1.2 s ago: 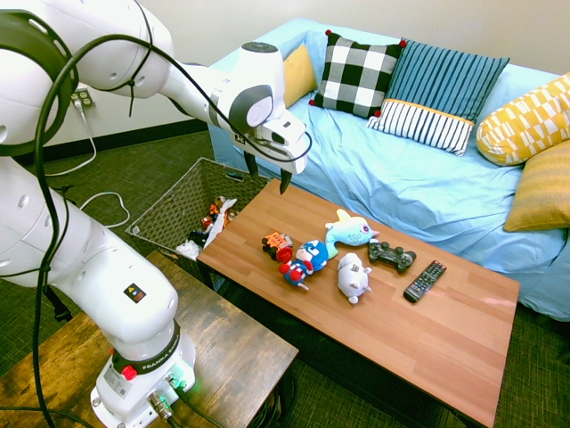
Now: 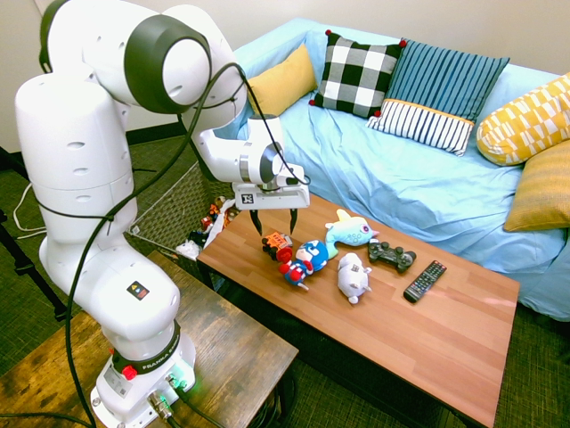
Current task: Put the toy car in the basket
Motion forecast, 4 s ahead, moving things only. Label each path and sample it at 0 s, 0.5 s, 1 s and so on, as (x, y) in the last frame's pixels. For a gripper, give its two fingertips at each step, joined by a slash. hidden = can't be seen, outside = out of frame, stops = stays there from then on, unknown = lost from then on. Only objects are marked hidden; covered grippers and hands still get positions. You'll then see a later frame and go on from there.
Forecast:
orange toy car: (277, 245) (277, 245) (277, 245) (277, 244) (273, 234) (264, 217) (255, 200) (193, 177) (191, 183)
gripper: (291, 230)/(264, 231) (292, 236)/(266, 237) (291, 239)/(266, 240) (294, 242)/(269, 244) (294, 244)/(269, 246) (293, 242)/(273, 244) (261, 195)/(240, 200) (207, 176)/(187, 184) (202, 176)/(183, 184)

